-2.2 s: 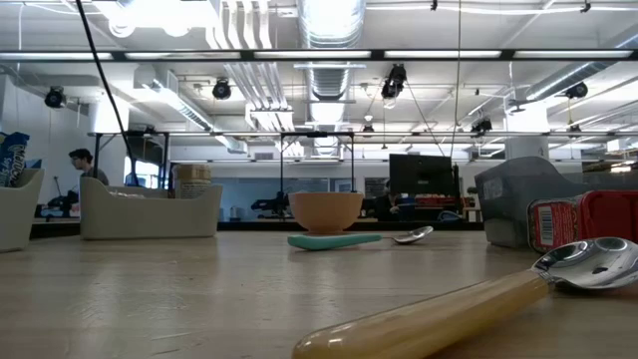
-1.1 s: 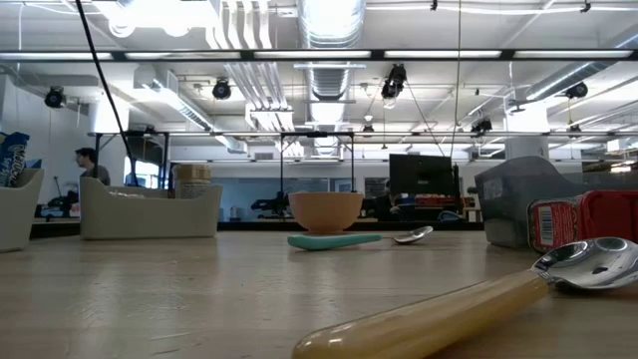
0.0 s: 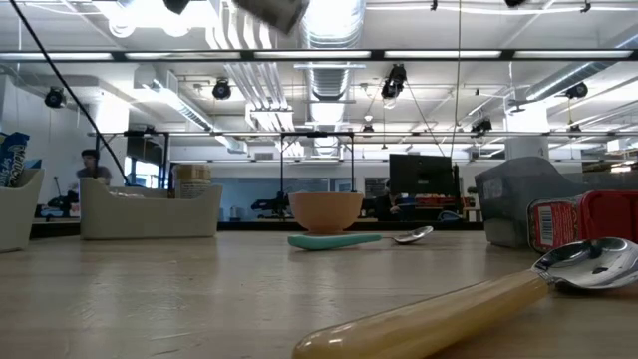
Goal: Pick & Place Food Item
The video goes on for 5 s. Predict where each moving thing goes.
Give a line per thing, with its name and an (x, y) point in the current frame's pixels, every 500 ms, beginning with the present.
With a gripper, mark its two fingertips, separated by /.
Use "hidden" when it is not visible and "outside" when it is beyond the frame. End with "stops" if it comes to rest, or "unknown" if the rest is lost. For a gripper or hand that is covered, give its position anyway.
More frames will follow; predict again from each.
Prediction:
white-labelled spice jar: (269, 2) (194, 87) (152, 129) (153, 155) (163, 165) (162, 182) (154, 195) stops
robot's left gripper: outside (187, 70)/(196, 59) (148, 112)/(157, 111) (154, 138)/(160, 140) (165, 146)/(170, 146) (162, 164)/(168, 164) (154, 179)/(160, 179) (152, 185)/(159, 185) (156, 185)/(165, 185) (153, 186)/(162, 184) (153, 177)/(161, 176)
robot's right gripper: outside (462, 21)/(457, 64) (463, 18)/(456, 61) (466, 25)/(458, 66) (468, 33)/(459, 70) (469, 37)/(460, 73) stops

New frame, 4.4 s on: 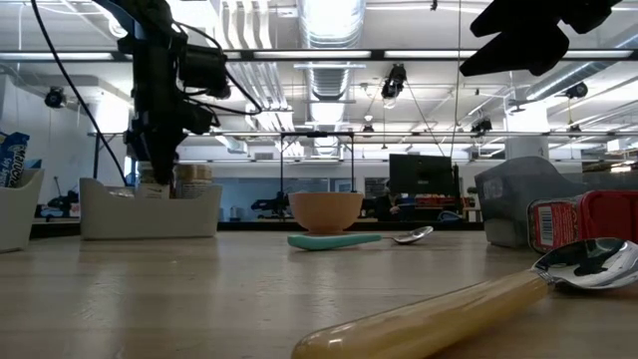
robot's left gripper: (154, 186)/(163, 184) (154, 182)/(162, 180) (153, 159)/(162, 157) (172, 137)/(184, 129) (248, 122)/(257, 105) (236, 113)/(242, 97) (241, 74)/(244, 43) (227, 84)/(232, 56) (225, 90)/(229, 63) (222, 95)/(227, 70) (220, 103)/(225, 80)
robot's right gripper: (470, 37)/(461, 73) (474, 36)/(462, 74) (474, 36)/(462, 74) (474, 36)/(462, 74) (474, 36)/(462, 74) (470, 43)/(460, 79) (416, 73)/(404, 100) (394, 101)/(400, 123) (384, 197)/(363, 191) (382, 232)/(371, 231) (381, 244)/(373, 240)

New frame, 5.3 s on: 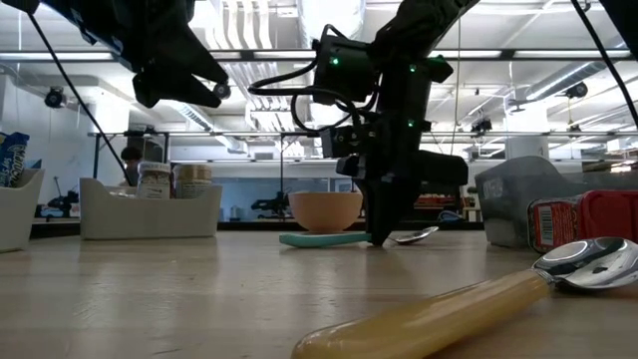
teal-handled spoon: (358, 237) (362, 179) (357, 149) (351, 118) (347, 92) (345, 71) (347, 50) (350, 23) (351, 5) hidden hidden
robot's left gripper: (221, 103)/(226, 80) (232, 101)/(239, 69) (261, 95)/(264, 52) (302, 107)/(305, 50) (315, 115)/(318, 66) (319, 100)/(319, 92) (321, 89)/(321, 81) (333, 49)/(333, 42) (349, 32)/(350, 26) outside outside
robot's right gripper: (375, 242)/(374, 242) (380, 183)/(378, 183) (366, 114)/(364, 113) (371, 111)/(370, 110) (371, 109)/(370, 108) (369, 99)/(361, 94) (362, 64)/(343, 52) outside outside outside outside

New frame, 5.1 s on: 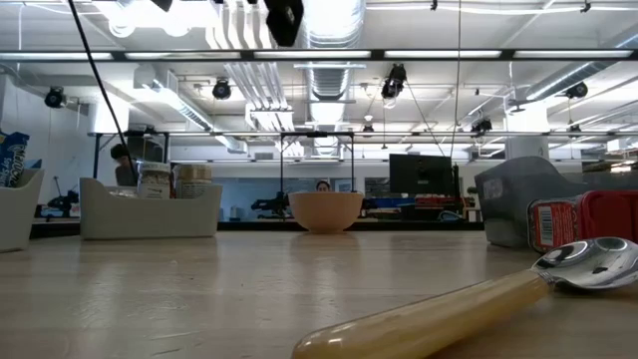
teal-handled spoon: hidden hidden hidden hidden hidden hidden hidden (440, 17) (525, 96) (582, 164) hidden
robot's left gripper: outside outside outside outside outside outside outside (260, 52)/outside (233, 72)/(222, 5) (233, 73)/(222, 8) (235, 74)/(224, 12)
robot's right gripper: outside outside outside outside outside outside outside (438, 20)/(439, 21) (539, 104)/(540, 105) (611, 175)/(610, 175) (617, 205)/(616, 205)

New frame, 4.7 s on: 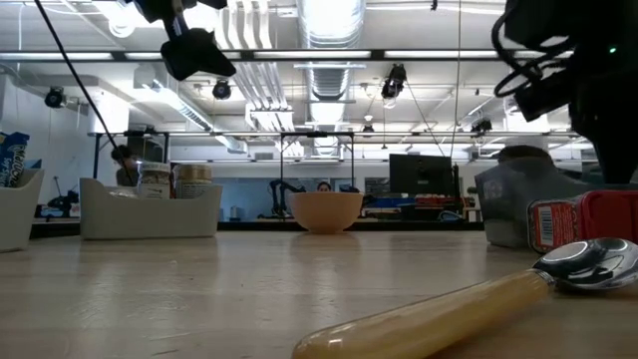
robot's left gripper: (233, 73)/(223, 9) (235, 74)/(224, 12) (235, 74)/(224, 12) (235, 74)/(224, 12) (232, 78)/(222, 17) (133, 57)/outside outside outside outside outside outside
robot's right gripper: (620, 190)/(619, 190) (623, 215)/(622, 215) outside (634, 225)/(625, 223) outside/(633, 217) (613, 185)/(605, 182) (580, 155)/(578, 157) (589, 152)/(590, 155) (575, 150)/(578, 155) (569, 150)/(573, 157) (564, 148)/(568, 157)

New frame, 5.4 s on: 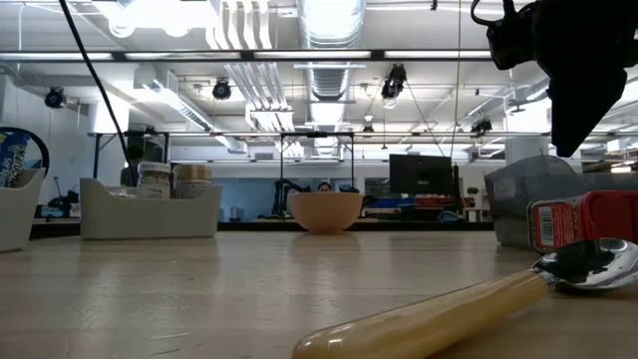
orange-handled spoon: hidden hidden hidden (291, 12) (298, 18) (304, 23) (308, 24) (312, 26) (333, 27) (378, 30) (473, 63)
robot's left gripper: outside outside (172, 36)/(172, 36) outside outside outside outside outside outside (299, 37)/outside (282, 75)/(285, 18)
robot's right gripper: (558, 146)/(563, 157) (537, 133)/(544, 152) (469, 87)/(470, 115) outside/(387, 5) (300, 11)/(324, 36) (282, 6)/(310, 27) (294, 23)/(300, 27) (299, 33)/(300, 33) (317, 38)/(317, 38) (357, 47)/(357, 47) (476, 85)/(476, 85)

